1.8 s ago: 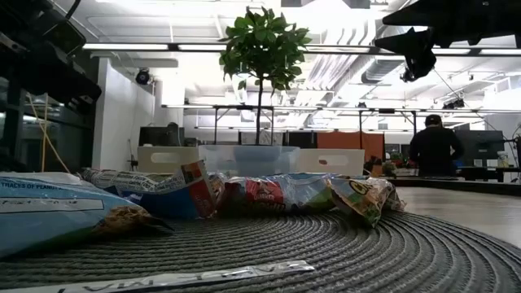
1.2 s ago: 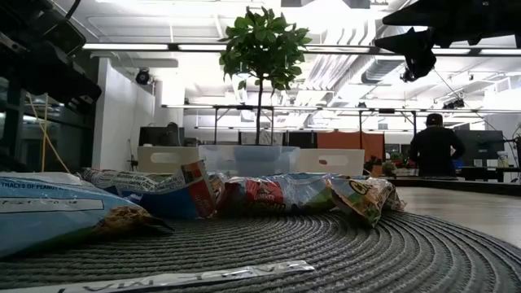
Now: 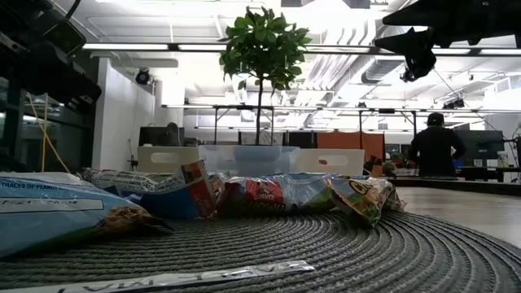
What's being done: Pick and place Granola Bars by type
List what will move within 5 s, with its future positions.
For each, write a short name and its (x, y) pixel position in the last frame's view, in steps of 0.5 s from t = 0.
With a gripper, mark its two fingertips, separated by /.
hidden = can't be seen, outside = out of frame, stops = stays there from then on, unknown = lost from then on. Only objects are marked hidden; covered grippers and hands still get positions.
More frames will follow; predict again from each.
robot's right gripper: (381, 22)/(375, 40) (381, 22)/(375, 41) (373, 36)/(373, 50) (370, 34)/(369, 47) (336, 52)/(341, 60) (319, 95)/(329, 100) (325, 103)/(339, 108) (330, 153)/(346, 156) (332, 161)/(351, 164) (334, 166)/(349, 168) (340, 202)/(358, 197)

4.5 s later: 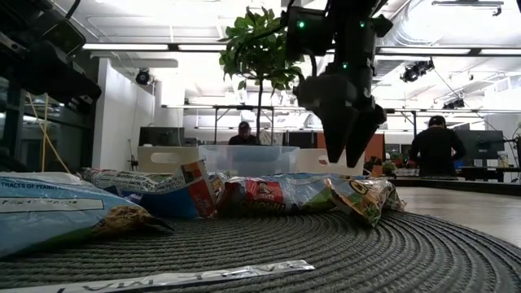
white and orange granola bar: hidden hidden hidden hidden hidden hidden hidden (322, 127) (321, 109) (333, 131) (339, 152)
robot's right gripper: (334, 166)/(349, 168) (340, 202)/(358, 197) (339, 212)/(356, 207) (341, 213)/(355, 209) (343, 213)/(354, 210) (345, 212)/(352, 211) (340, 189)/(344, 189) (311, 129)/(315, 133) (312, 107)/(316, 109) (333, 132)/(337, 133) (334, 158)/(338, 159)

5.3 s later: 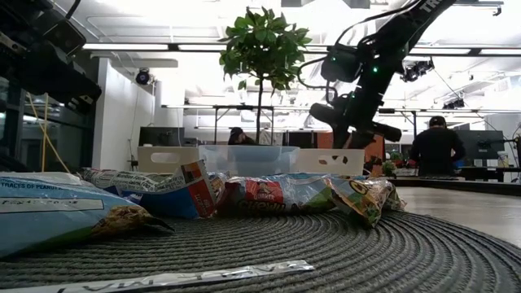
robot's right gripper: (333, 160)/(341, 162) (327, 134)/(337, 138) (324, 79)/(323, 88) (345, 100)/(334, 109) (349, 170)/(334, 169) (347, 193)/(331, 189) (345, 209)/(334, 203) (349, 211)/(342, 207) (356, 187)/(354, 186) (359, 187)/(355, 187) (361, 200)/(356, 198)

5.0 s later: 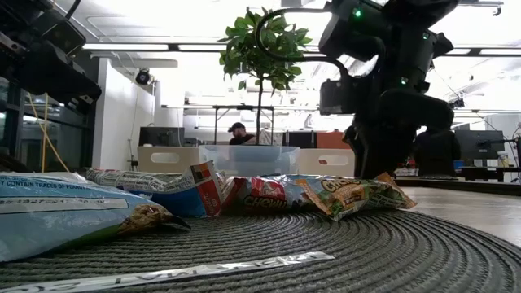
blue and orange granola bar: hidden hidden hidden hidden (354, 171) (320, 88) (294, 75) (299, 108) (319, 130) (329, 142) (333, 157)
robot's right gripper: (361, 200)/(356, 198) (354, 197)/(351, 196) (351, 196)/(350, 196) (355, 197)/(353, 197) (360, 189)/(358, 191) (327, 89)/(326, 95) (294, 58)/(294, 64) (297, 109)/(300, 113) (318, 131)/(320, 134) (330, 136)/(333, 137) (329, 158)/(333, 159)

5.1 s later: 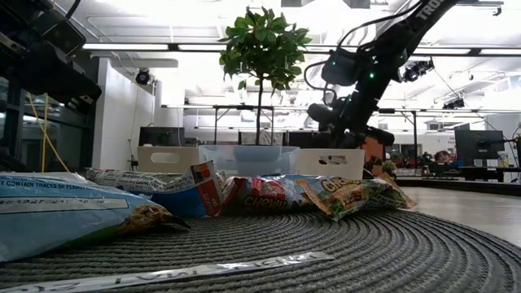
robot's right gripper: (329, 159)/(333, 161) (324, 159)/(335, 163) (321, 128)/(331, 133) (316, 83)/(321, 92) (340, 54)/(330, 65) (375, 71)/(351, 82) (406, 174)/(365, 180) (388, 187)/(348, 189) (405, 199)/(364, 201) (391, 196)/(366, 198) (388, 195)/(375, 197)

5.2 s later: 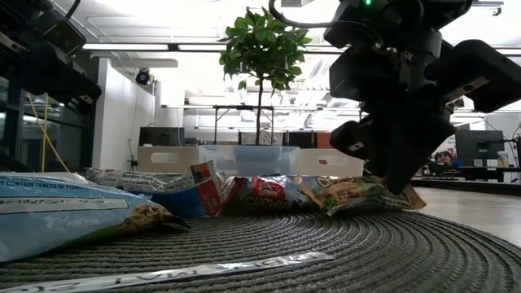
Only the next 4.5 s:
orange and green Chewy granola bar: (361, 195) (370, 165) (312, 70) (254, 18) (253, 9) (308, 55) (349, 97) (340, 129) (333, 139) (332, 148)
robot's right gripper: (389, 195)/(382, 196) (406, 180)/(401, 183) (356, 76)/(352, 83) (281, 15)/(280, 21) outside (346, 29)/(348, 30) (372, 99)/(375, 98) (347, 133)/(351, 133) (338, 137)/(341, 138) (337, 149)/(341, 149)

